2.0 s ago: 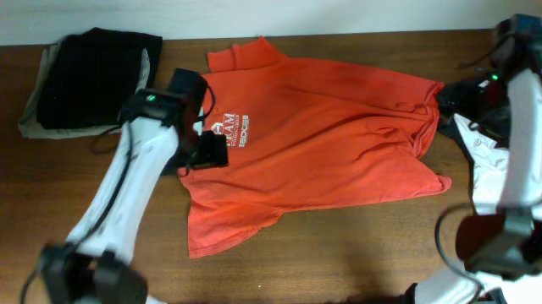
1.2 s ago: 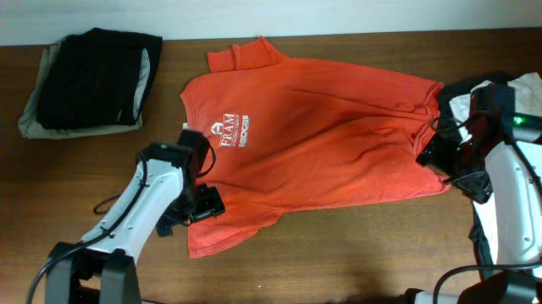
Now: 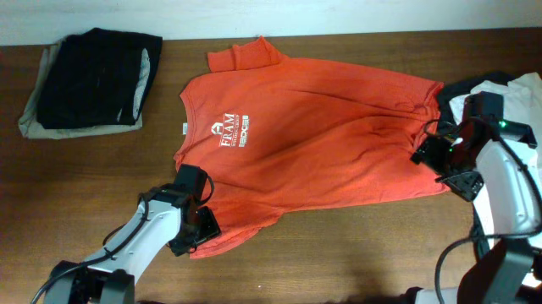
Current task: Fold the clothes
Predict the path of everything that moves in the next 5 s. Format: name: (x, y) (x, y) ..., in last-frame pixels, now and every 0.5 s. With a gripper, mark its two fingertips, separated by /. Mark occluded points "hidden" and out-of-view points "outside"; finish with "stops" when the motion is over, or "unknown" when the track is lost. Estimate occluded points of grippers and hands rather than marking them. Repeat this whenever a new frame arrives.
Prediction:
orange T-shirt with white logo: (299, 142) (299, 142) (299, 142) (299, 142) (301, 146) (304, 152) (306, 158) (309, 142) (311, 135) stops
robot's left gripper: (190, 246)/(213, 234) (190, 245)/(213, 234) (190, 245)/(213, 234) (190, 245)/(213, 234) (206, 250)/(206, 250) (196, 254)/(196, 254) (191, 248)/(191, 248) (186, 188)/(186, 188) (200, 146)/(200, 146) (191, 130)/(192, 129) (190, 131)/(199, 127)
robot's right gripper: (418, 163)/(453, 189) (446, 178)/(473, 207) (442, 180)/(457, 198) (439, 182)/(446, 190) (439, 193)/(439, 193) (468, 202)/(469, 203) (475, 215)/(475, 215) (482, 194)/(482, 194) (476, 171)/(476, 171) (447, 160)/(447, 160) (443, 143)/(460, 165)

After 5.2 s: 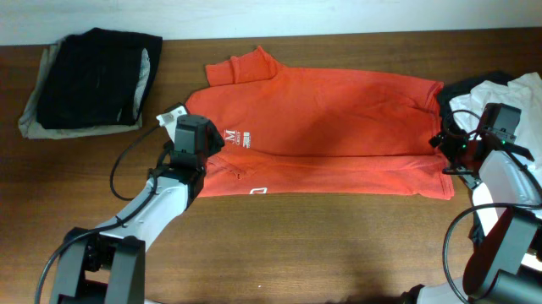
robot's left gripper: (182, 139)/(209, 125) (205, 164)/(230, 155) (224, 180)/(249, 168) (228, 178)/(252, 165) (231, 179)/(254, 165) (232, 178)/(255, 164) (233, 176)/(256, 162) (236, 174)/(252, 164) (243, 171)/(245, 169) (242, 151)/(242, 151) (239, 136)/(239, 136)
robot's right gripper: (437, 141)/(463, 171) (416, 118)/(441, 143) (369, 122)/(400, 138) (370, 122)/(402, 138) (372, 122)/(404, 138) (373, 122)/(406, 139) stops

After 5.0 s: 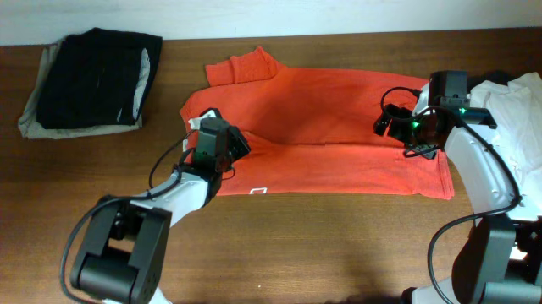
robot's left gripper: (239, 134)/(239, 134) (241, 121)/(241, 121) (228, 121)/(256, 106) (177, 155)/(202, 128) (193, 151)/(213, 129) (199, 152)/(216, 133) (198, 144)/(215, 127) (180, 165)/(200, 148) (169, 153)/(190, 139) (186, 151)/(207, 140) (195, 150)/(204, 145)

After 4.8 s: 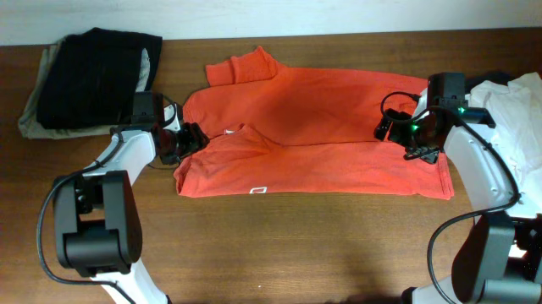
robot's left gripper: (190, 151)/(208, 141) (193, 150)/(202, 145) (192, 148)/(199, 145) (190, 145)/(192, 144) (193, 133)/(193, 133) (208, 117)/(208, 117) (185, 124)/(205, 115) (204, 133)/(229, 122) (221, 147)/(244, 135) (224, 141)/(246, 129) (230, 131)/(241, 125)

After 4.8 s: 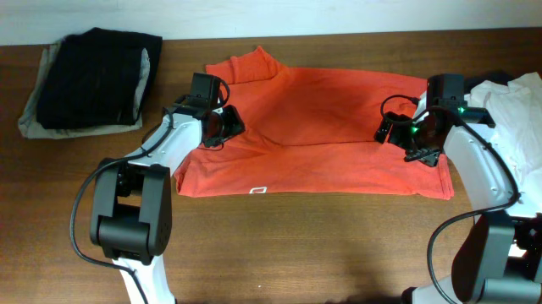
robot's left gripper: (229, 132)/(242, 125) (230, 137)/(242, 131) (225, 145)/(243, 136) (228, 144)/(244, 134) (231, 141)/(247, 131) (231, 140)/(246, 130) (232, 138)/(243, 132) (236, 136)/(239, 134) (236, 134)/(238, 132) (238, 130)/(238, 130) (233, 119)/(248, 111)

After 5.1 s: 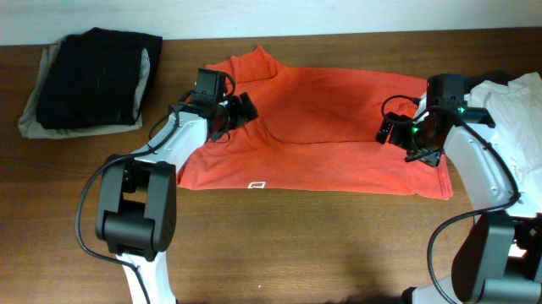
orange T-shirt with white logo: (311, 129) (311, 129) (311, 129) (311, 129) (310, 131) (303, 139) (297, 146) stops
robot's left gripper: (227, 124)/(255, 108) (196, 127)/(229, 112) (225, 150)/(225, 150) (219, 169)/(219, 169) (219, 170)/(219, 170) (209, 193)/(209, 193) (197, 201)/(197, 201) (171, 163)/(212, 149) (168, 77)/(208, 65) (181, 90)/(213, 81) (176, 103)/(208, 96)
robot's right gripper: (378, 136)/(412, 152) (378, 136)/(412, 153) (404, 156)/(407, 158) (419, 175)/(420, 175) (420, 182)/(420, 183) (419, 198)/(419, 198) (433, 204)/(433, 204) (433, 151)/(462, 177) (421, 135)/(458, 157) (415, 144)/(451, 165) (414, 145)/(451, 166)

